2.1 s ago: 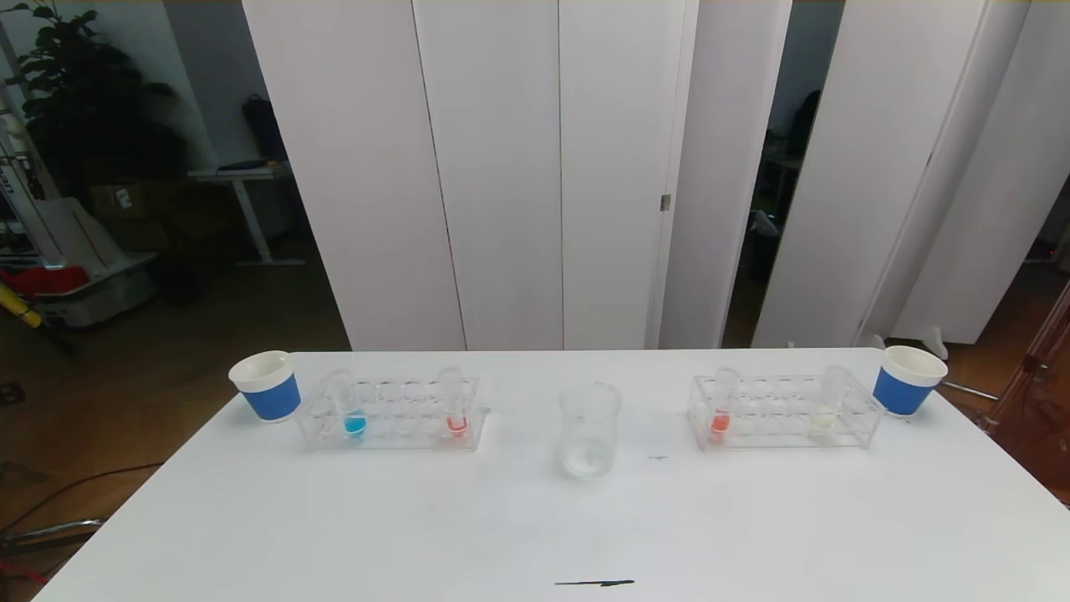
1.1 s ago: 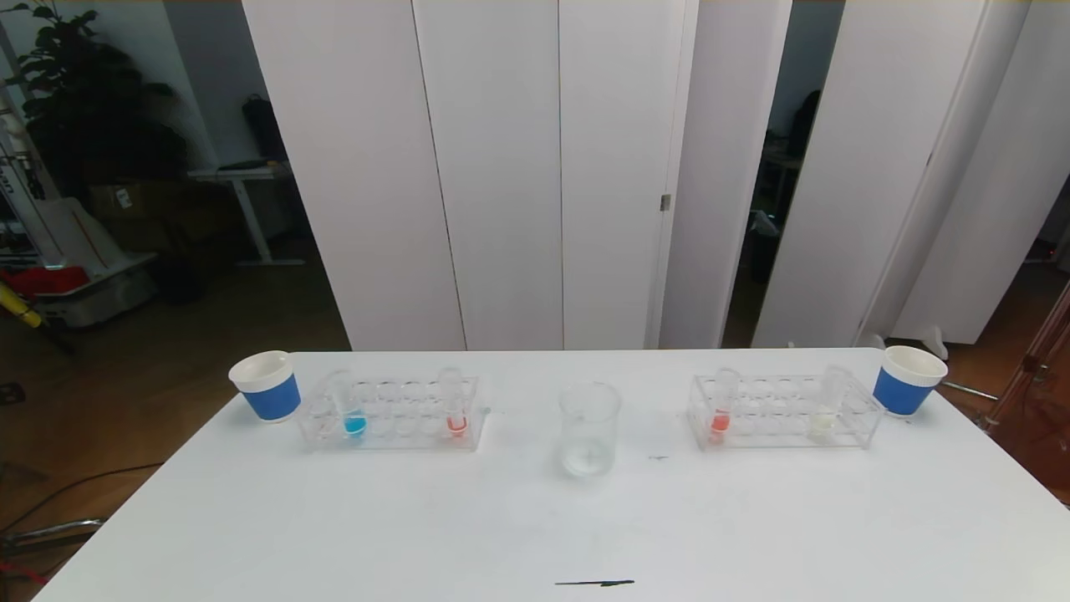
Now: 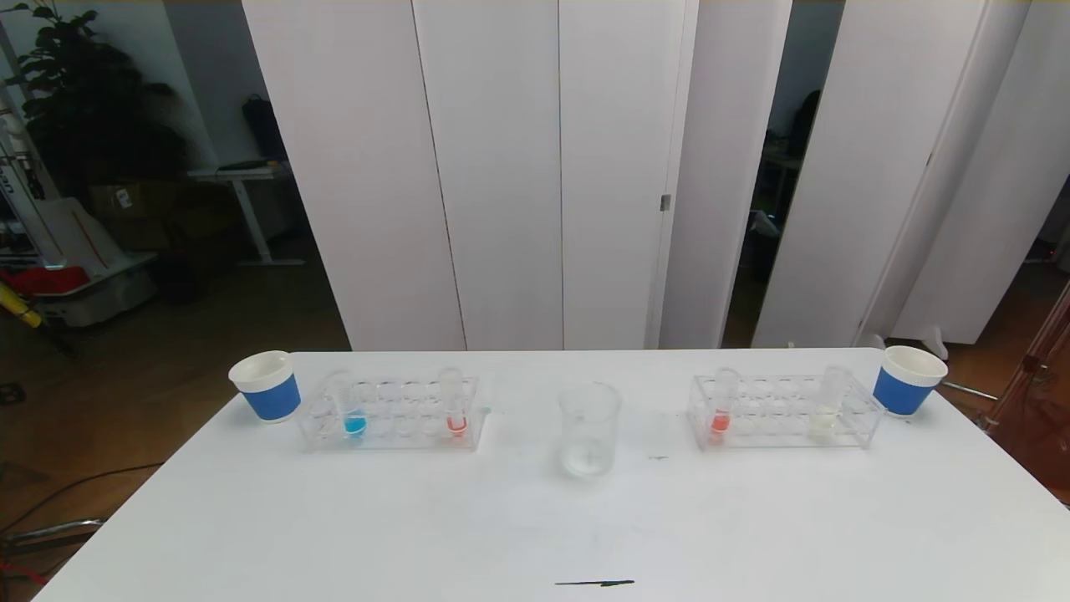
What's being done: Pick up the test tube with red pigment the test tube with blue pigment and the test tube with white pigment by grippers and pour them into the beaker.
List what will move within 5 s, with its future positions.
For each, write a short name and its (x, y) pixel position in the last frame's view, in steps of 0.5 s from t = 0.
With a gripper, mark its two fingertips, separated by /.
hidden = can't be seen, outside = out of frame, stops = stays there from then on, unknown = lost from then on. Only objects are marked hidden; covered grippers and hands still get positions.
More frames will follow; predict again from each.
right gripper: outside outside outside outside outside (779, 367)/(859, 354) (744, 421)/(818, 405) (711, 400)/(777, 384) (694, 400)/(759, 383) (685, 397)/(748, 381) (699, 393)/(738, 386)

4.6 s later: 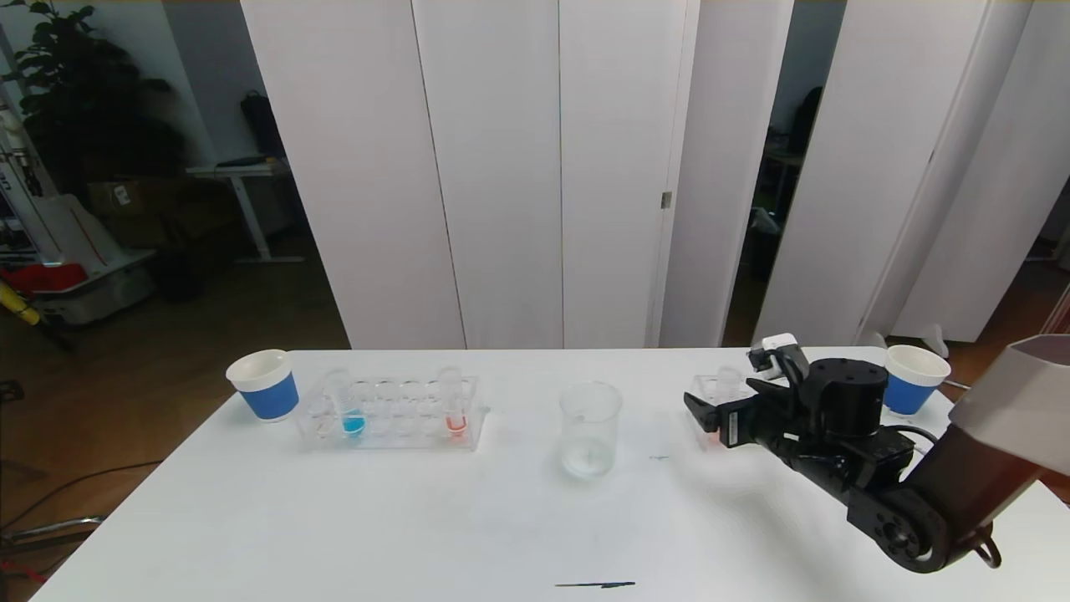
test tube with red pigment: (722, 406) (722, 406) (721, 406) (721, 405) (723, 370) (726, 332) (723, 277) (693, 241) (642, 265) (615, 298) (613, 297)
right gripper: (684, 395)/(746, 380) (703, 393)/(736, 387) (705, 392)/(735, 387) (706, 391)/(734, 386) (707, 356)/(737, 353) (708, 319)/(741, 316) (705, 263)/(738, 260) (675, 229)/(706, 223) (623, 257)/(652, 245) (591, 297)/(616, 276) (591, 303)/(605, 275)

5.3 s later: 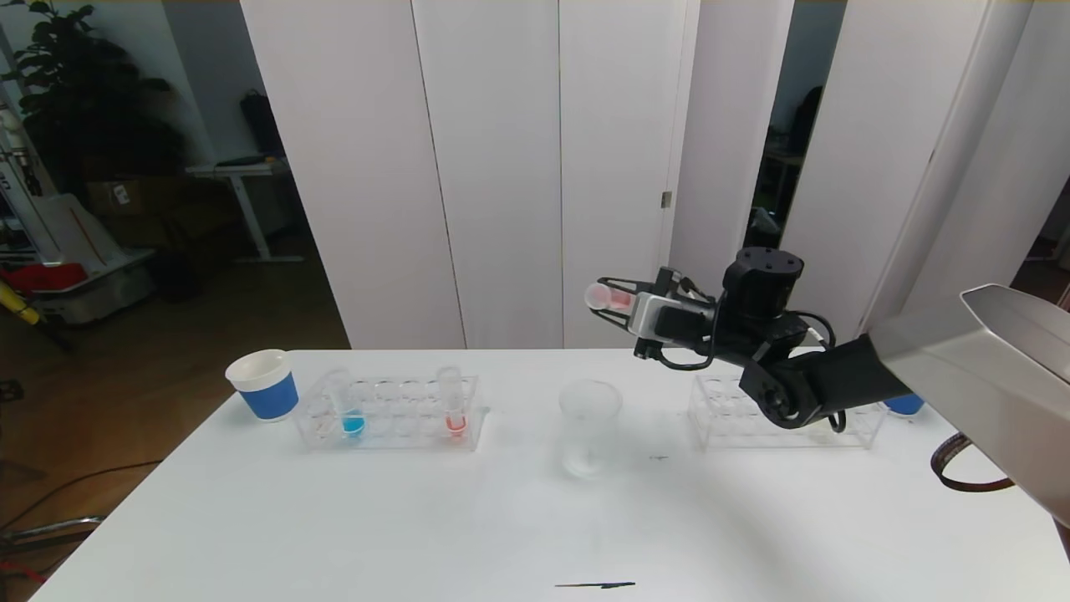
test tube with red pigment: (612, 301) (608, 295) (601, 294) (597, 291) (599, 293) (599, 293) (600, 289) (600, 283) (600, 269) (609, 224) hidden
right gripper: (592, 309)/(600, 279) (596, 307)/(596, 275) (596, 309)/(591, 278) (594, 308)/(586, 278) (597, 311)/(587, 280) (597, 312)/(587, 282) (600, 307)/(587, 278) (602, 300)/(587, 272) (600, 288)/(585, 259) (597, 232)/(603, 201) (655, 194)/(674, 184)

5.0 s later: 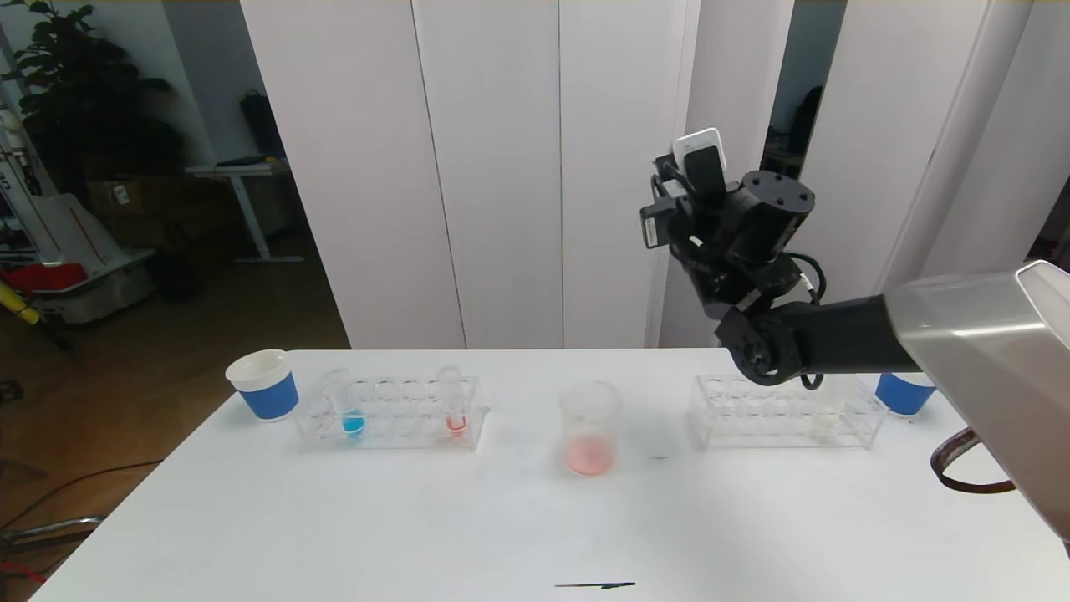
test tube with red pigment: hidden (721, 251) (802, 249) (967, 228) (998, 272) (949, 326) (934, 352) (929, 358) (924, 367) stops
right gripper: (655, 194)/(674, 184) (699, 238)/(732, 233) (786, 239)/(819, 236) (948, 211)/(984, 212) (981, 260)/(1015, 262) (925, 315)/(961, 316) (902, 342)/(941, 342) (896, 342)/(942, 342) (895, 324)/(957, 325) (928, 265)/(999, 272) outside

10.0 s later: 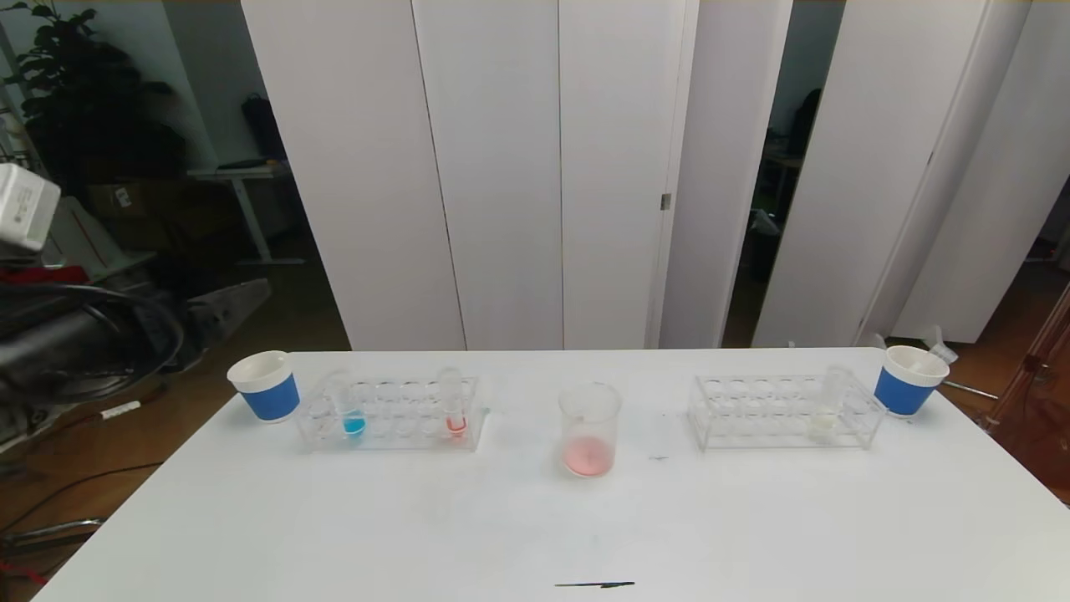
test tube with blue pigment: (348, 405) (348, 405) (348, 405) (348, 405) (348, 405) (347, 405) (345, 405) (344, 405) (340, 399) (334, 390) (328, 380)
left gripper: (187, 296)/(267, 286) (267, 373)/(340, 367) (286, 403)/(355, 396) (294, 401)/(360, 394) (302, 395)/(365, 388) (309, 389)/(368, 382) (316, 387)/(363, 378) (323, 384)/(357, 375) (323, 379)/(352, 369) (317, 371)/(347, 362) (312, 363)/(341, 354)

